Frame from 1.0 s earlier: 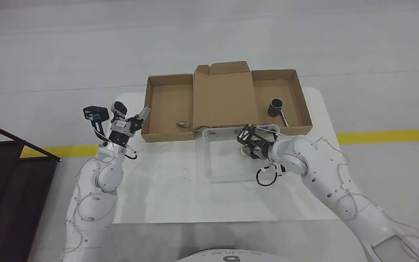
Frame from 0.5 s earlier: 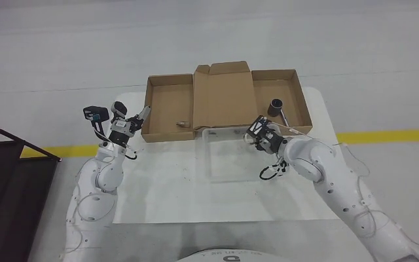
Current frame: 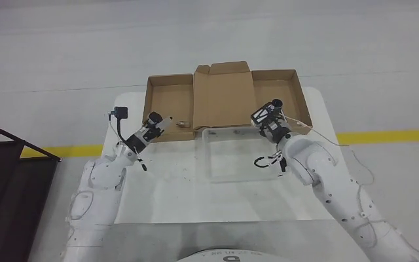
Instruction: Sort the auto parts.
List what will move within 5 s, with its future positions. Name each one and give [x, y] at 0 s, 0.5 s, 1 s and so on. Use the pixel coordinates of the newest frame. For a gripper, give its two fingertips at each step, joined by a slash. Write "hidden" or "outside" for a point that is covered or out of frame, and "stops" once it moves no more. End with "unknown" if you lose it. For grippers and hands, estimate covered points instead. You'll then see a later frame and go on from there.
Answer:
white ring: [256, 122] hidden hidden hidden hidden hidden [209, 117] [180, 107] [166, 111] [176, 110] [187, 110]
robot's left gripper: [158, 115]/[171, 118] [172, 118]/[170, 114] [199, 128]/[198, 119] [207, 123]/[208, 118] [212, 120]/[214, 118] [214, 120]/[214, 120] [211, 120]/[212, 120] [177, 102]/[178, 102] [165, 111]/[166, 110] [156, 104]/[170, 97] [145, 99]/[155, 90]
robot's right gripper: [258, 117]/[258, 116] [256, 112]/[257, 111] [235, 110]/[236, 109] [220, 115]/[221, 115] [216, 116]/[217, 116] [215, 117]/[216, 116] [213, 121]/[221, 110] [229, 119]/[244, 106] [228, 127]/[253, 104] [226, 130]/[257, 102] [226, 131]/[259, 102]

